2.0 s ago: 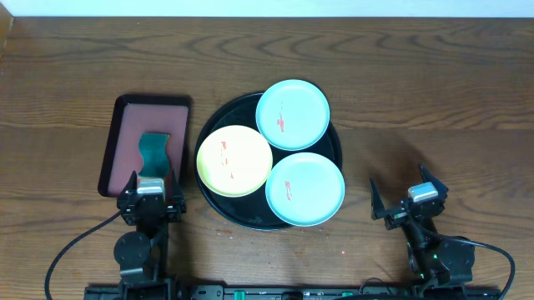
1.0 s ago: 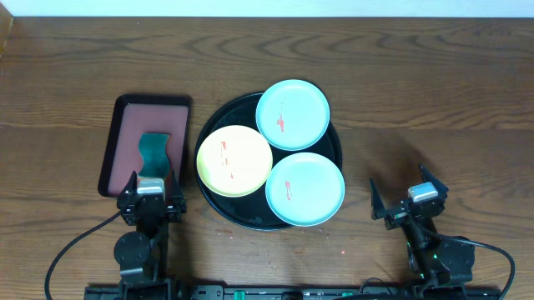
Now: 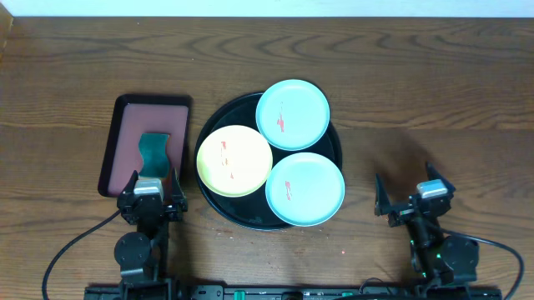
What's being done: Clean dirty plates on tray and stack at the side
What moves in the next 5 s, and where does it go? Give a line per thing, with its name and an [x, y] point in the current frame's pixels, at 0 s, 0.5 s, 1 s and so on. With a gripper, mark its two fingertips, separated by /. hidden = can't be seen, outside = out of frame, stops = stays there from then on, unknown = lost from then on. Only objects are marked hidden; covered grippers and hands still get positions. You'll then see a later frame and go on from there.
robot's left gripper: [137, 171]/[172, 169] [110, 145]/[152, 142] [125, 122]/[163, 121] [143, 132]/[175, 128] [113, 143]/[146, 134] [117, 146]/[148, 137] [118, 147]/[149, 139] [131, 149]/[156, 146] [142, 151]/[161, 149] [145, 158]/[165, 155] [146, 150]/[163, 148]
robot's right gripper: [378, 173]/[425, 162] [388, 129]/[440, 117] [371, 105]/[414, 95] [321, 106]/[350, 102] [272, 134]/[289, 133] [263, 151]/[273, 150] [268, 155]/[270, 155] stops

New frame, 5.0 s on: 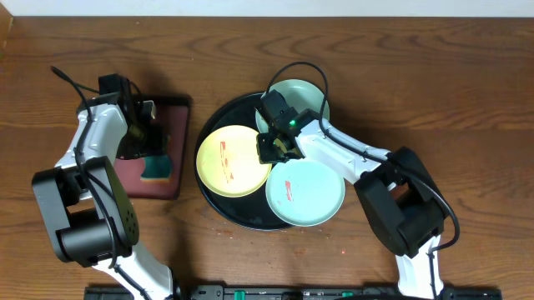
green sponge: [155, 158] [155, 158] [157, 160] [178, 148] [198, 150] [216, 156] [227, 160] stops
robot's left gripper: [146, 150]/[163, 148] [149, 153]/[162, 152] [155, 153]/[157, 153] [163, 133]/[165, 132] [221, 153]/[223, 152] [235, 157]/[236, 157] [213, 152]/[215, 152] [236, 152]/[237, 152] [219, 156]/[221, 156] [227, 150]/[229, 149] [216, 157]/[218, 156]

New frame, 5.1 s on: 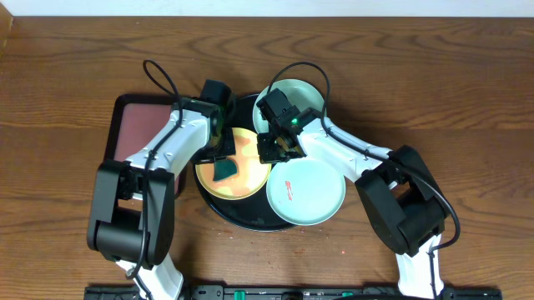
green sponge: [224, 163] [183, 132] [161, 130] [154, 134] stops
yellow plate: [233, 163] [233, 164] [239, 154] [242, 138] [248, 125] [254, 120] [250, 131] [297, 128] [369, 114] [374, 133] [378, 151]
robot's left gripper: [217, 157]/[219, 157] [183, 113]/[185, 112] [142, 122]/[144, 121] stops
robot's right gripper: [268, 155]/[268, 155] [268, 156]/[268, 156] [274, 138]/[274, 138] [272, 123]/[272, 123] [269, 113]/[269, 113] [271, 110]/[271, 110] [267, 124]/[267, 124] [321, 95]/[321, 95] [420, 125]/[420, 125] [416, 151]/[417, 151] [399, 140]/[412, 143]

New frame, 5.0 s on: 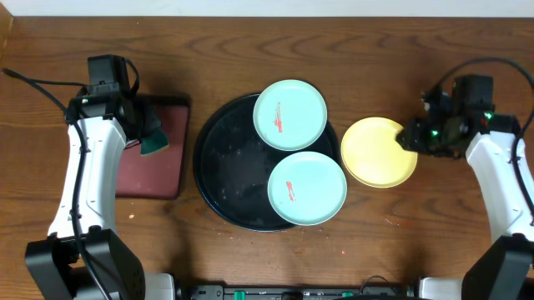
green sponge: [152, 136] [152, 136] [152, 136] [154, 136] [165, 138] [222, 167] [237, 176] [243, 177] [216, 164] [173, 132] [159, 136]
mint green plate: [307, 188] [306, 189] [298, 187] [271, 177] [248, 177] [248, 177] [248, 177] [247, 177] [245, 177] [244, 177] [255, 161]
robot's left gripper: [140, 124]/[142, 123] [140, 123]/[142, 123] [140, 124]/[142, 123] [141, 125]/[142, 124] [156, 128]/[158, 127] [218, 156]/[220, 156] [231, 170]/[232, 170] [237, 169]/[239, 168] [219, 161]/[221, 161] [162, 120]/[164, 119] [148, 123]/[150, 122]
robot's right gripper: [396, 138]/[409, 141] [336, 170]/[352, 169] [338, 183]/[338, 183] [295, 162]/[295, 162] [283, 170]/[283, 170] [282, 170]/[282, 170] [283, 170]/[283, 170] [282, 170]/[282, 170] [282, 171]/[282, 171] [279, 169]/[279, 169] [289, 147]/[289, 147]

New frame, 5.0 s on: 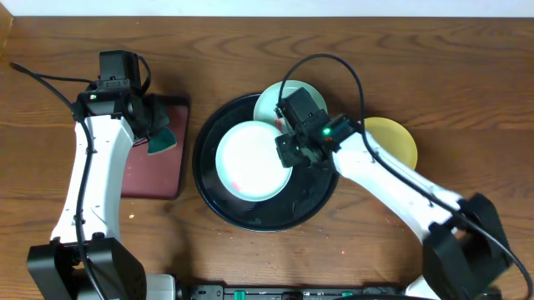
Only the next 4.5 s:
mint green plate: [255, 161] [261, 143] [251, 123] [261, 133] [308, 135] [356, 137] [381, 146] [381, 152] stops
robot's right gripper: [289, 147]/[289, 147] [288, 134]/[288, 134] [276, 123]/[276, 123] [279, 131]/[279, 131] [287, 139]/[287, 139] [380, 134]/[380, 134] [431, 151]/[431, 152] [395, 129]/[411, 134] [339, 91]/[355, 92] [312, 91]/[327, 91]

